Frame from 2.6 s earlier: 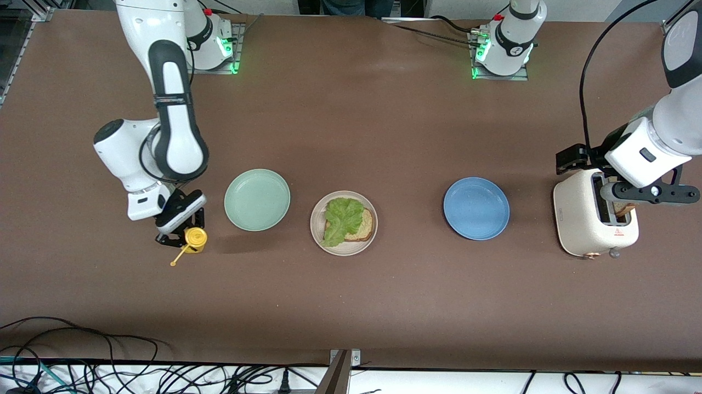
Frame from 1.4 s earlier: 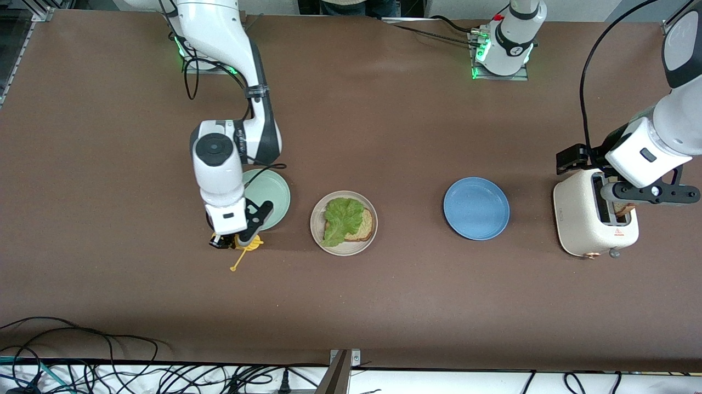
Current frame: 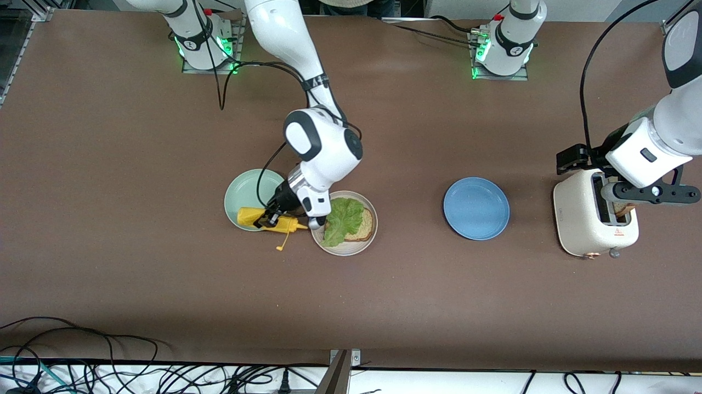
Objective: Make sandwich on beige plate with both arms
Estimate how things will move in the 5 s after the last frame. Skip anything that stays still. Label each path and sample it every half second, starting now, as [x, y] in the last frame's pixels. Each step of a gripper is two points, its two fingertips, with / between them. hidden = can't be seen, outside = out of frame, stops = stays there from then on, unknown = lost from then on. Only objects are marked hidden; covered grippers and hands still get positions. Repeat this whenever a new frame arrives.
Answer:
yellow mustard bottle: [268, 220] [267, 217] [267, 213] [263, 210] [213, 215] [164, 219] [120, 220] [83, 223] [73, 231] [82, 236] [104, 235]
robot's left gripper: [560, 169]/[604, 172] [560, 169]/[604, 172] [560, 169]/[604, 172] [559, 169]/[603, 172] [560, 169]/[604, 173] [567, 169]/[610, 172] [585, 179]/[626, 179] [637, 202]/[680, 204] [631, 206]/[669, 210] [614, 194]/[646, 197] [615, 191]/[635, 192]
robot's right gripper: [255, 226]/[256, 222] [263, 214]/[264, 211] [266, 213]/[267, 210] [250, 213]/[252, 210] [194, 210]/[199, 206] [152, 206]/[160, 203] [123, 210]/[131, 208] [95, 221]/[102, 218] [91, 228]/[95, 225] [103, 235]/[106, 232] [122, 234]/[124, 230]

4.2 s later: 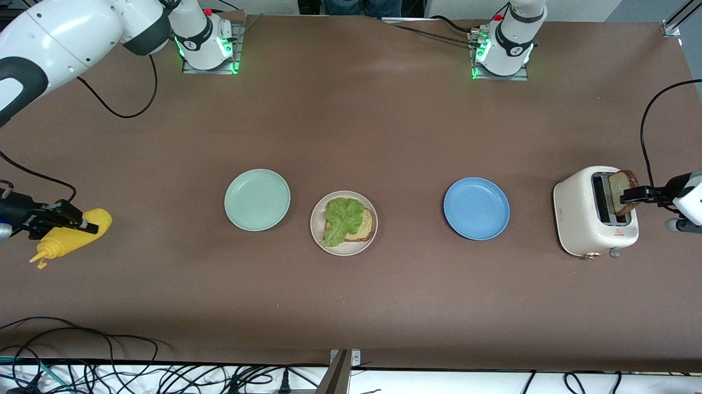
yellow mustard bottle: [73, 234] [87, 236] [113, 234] [138, 236] [153, 228] [155, 221] stops
toasted bread slice: [621, 194] [621, 194] [622, 194] [634, 192] [632, 190] [582, 190] [498, 182] [439, 193] [382, 204] [347, 213] [342, 220]
robot's left gripper: [624, 200]/[658, 203] [613, 192]/[643, 194] [619, 191]/[630, 192] [642, 185]/[647, 186] [642, 182]/[646, 183] [589, 182]/[592, 183] [507, 176]/[510, 177] [438, 188]/[440, 189] [381, 203]/[383, 204] [348, 209]/[349, 210] [348, 214]/[354, 219]
robot's right gripper: [95, 231]/[98, 229] [109, 235]/[111, 231] [132, 234]/[134, 230] [152, 238]/[154, 234] [164, 232]/[167, 228] [166, 226]/[168, 222] [163, 225]/[166, 221] [148, 234]/[162, 212] [122, 228]/[139, 201] [72, 224]/[95, 197] [60, 212]/[90, 191]

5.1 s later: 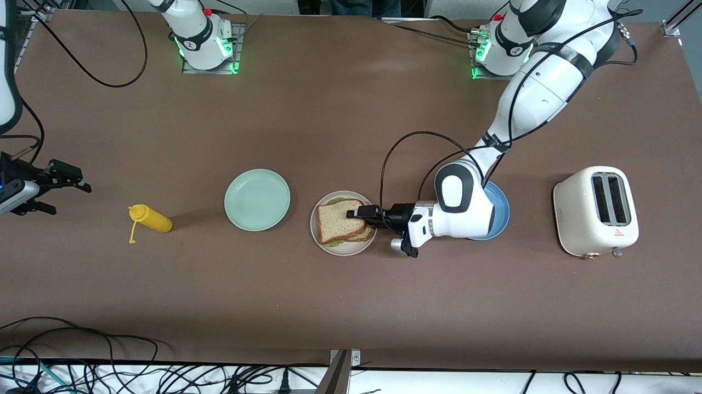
robot's left gripper: [348, 214]/[356, 220] [355, 221]/[368, 230] [366, 226]/[379, 236] [404, 223]/[418, 237] [432, 209]/[452, 225] [491, 198]/[520, 215] [549, 176]/[589, 192] [578, 145]/[622, 158] [591, 138]/[634, 148] stops
robot's right gripper: [57, 210]/[89, 190] [44, 189]/[85, 180] [42, 166]/[82, 168] [47, 160]/[89, 167] [46, 169]/[87, 176] [48, 175]/[88, 182] [46, 177]/[87, 184] [46, 178]/[86, 185] stops

